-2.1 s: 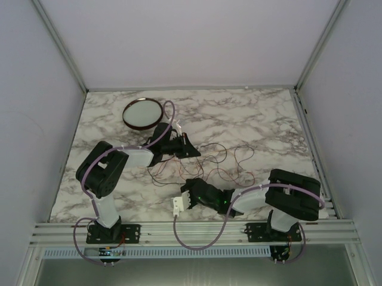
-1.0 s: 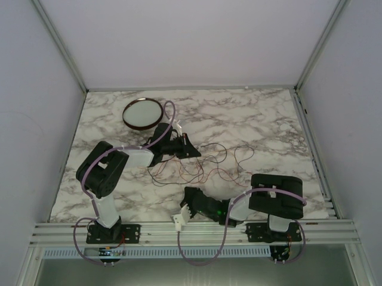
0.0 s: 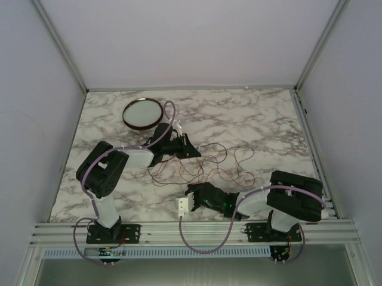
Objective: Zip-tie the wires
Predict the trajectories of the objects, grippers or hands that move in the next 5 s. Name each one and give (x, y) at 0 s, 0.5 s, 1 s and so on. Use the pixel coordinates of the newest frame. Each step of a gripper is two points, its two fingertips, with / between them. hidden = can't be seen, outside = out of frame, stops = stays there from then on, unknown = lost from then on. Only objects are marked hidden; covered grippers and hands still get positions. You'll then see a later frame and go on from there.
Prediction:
robot's right gripper: (187, 189)/(187, 185) (189, 187)/(188, 182) (189, 188)/(188, 183) (185, 186)/(184, 183) (182, 187)/(182, 187) (184, 185)/(184, 184) (187, 182)/(188, 181) (189, 178)/(189, 177) (187, 179)/(187, 179) (180, 185)/(180, 184) (183, 181)/(185, 176)

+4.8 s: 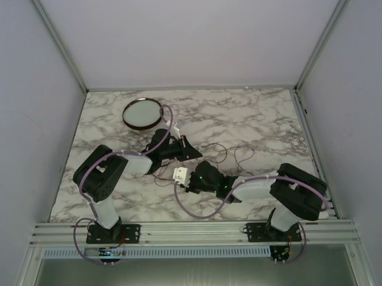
robot's left gripper: (202, 155)/(202, 155) (202, 156)/(202, 156) (201, 158)/(201, 158) (201, 158)/(201, 158) (201, 158)/(201, 158) (201, 159)/(201, 159) (202, 159)/(202, 159) (202, 159)/(202, 159) (201, 163)/(201, 163) stops
robot's right gripper: (181, 183)/(181, 182) (189, 187)/(191, 179) (190, 191)/(190, 183) (188, 189)/(187, 182) (186, 187)/(185, 184) (187, 187)/(187, 187) (188, 181)/(188, 181) (188, 190)/(188, 179) (189, 187)/(188, 179) (184, 185)/(183, 179) (182, 186)/(181, 185)

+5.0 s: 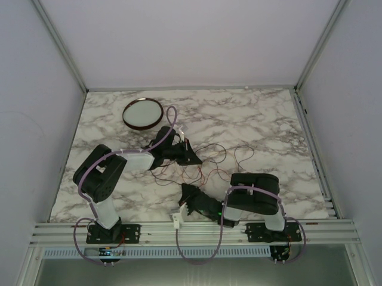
white zip tie: (201, 161) (202, 160) (201, 159) (197, 162) (195, 163) (194, 164) (192, 165) (192, 163) (194, 160) stops
robot's left gripper: (202, 163)/(202, 162) (202, 163)/(202, 162) (204, 159)/(204, 159) (205, 157)/(205, 157) (204, 155)/(204, 155) (203, 157)/(203, 157) (203, 158)/(203, 158) (202, 159)/(202, 159) (202, 158)/(202, 158) (201, 155)/(201, 155) (195, 158)/(195, 159)
robot's right gripper: (182, 186)/(181, 185) (183, 186)/(183, 185) (187, 180)/(187, 180) (190, 177)/(190, 176) (191, 177)/(191, 177) (189, 179)/(189, 178) (189, 179)/(190, 177) (190, 172)/(190, 172) (189, 169)/(189, 169) (189, 170)/(189, 170) (190, 178)/(190, 178)

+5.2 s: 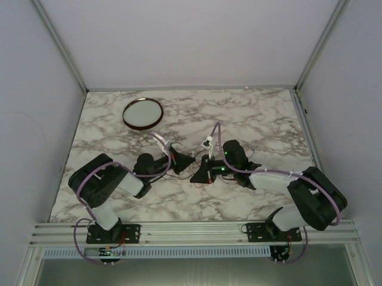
white zip tie: (193, 160) (194, 158) (195, 156) (197, 156) (201, 157) (201, 157) (202, 158) (202, 157) (203, 156) stops
robot's left gripper: (195, 158)/(195, 158) (194, 154)/(194, 154) (197, 154)/(198, 154) (199, 158)/(199, 158) (200, 160)/(201, 160) (201, 160)/(201, 160) (202, 159)/(202, 159) (202, 159)/(202, 159) (204, 157)/(204, 157) stops
robot's right gripper: (190, 180)/(190, 180) (191, 172)/(191, 172) (193, 166)/(193, 166) (200, 161)/(200, 161) (201, 158)/(201, 158) (202, 151)/(202, 151) stops

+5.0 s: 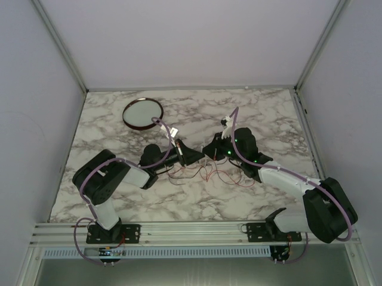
robot's right gripper: (201, 150)/(201, 150) (201, 150)/(201, 150) (201, 150)/(201, 150) (202, 150)/(202, 150) (201, 149)/(201, 149) (200, 149)/(201, 149) (199, 149)/(200, 149) (200, 148)/(200, 148) (200, 149)/(200, 149) (202, 148)/(203, 148) (207, 145)/(210, 145)

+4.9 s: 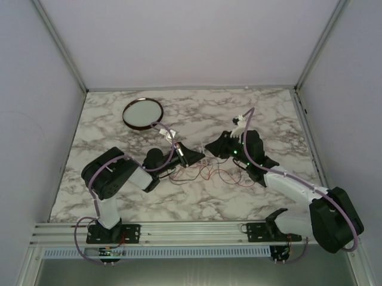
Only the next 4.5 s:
white zip tie: (204, 153) (204, 154) (205, 155) (206, 156) (206, 158) (202, 160) (198, 162) (196, 164) stops
robot's left gripper: (205, 154)/(205, 154) (207, 159)/(207, 159) (207, 160)/(207, 160) (206, 158)/(206, 158) (204, 157)/(204, 158) (201, 153)/(201, 153) (198, 151)/(198, 151) (198, 153)/(198, 153) (196, 157)/(196, 158) (196, 158)/(197, 158)
robot's right gripper: (206, 145)/(209, 145) (204, 144)/(208, 143) (203, 146)/(205, 146) (205, 146)/(205, 146) (208, 154)/(209, 154) (201, 168)/(201, 168) (200, 174)/(200, 174) (199, 179)/(199, 179) (200, 176)/(200, 176) (200, 175)/(200, 174)

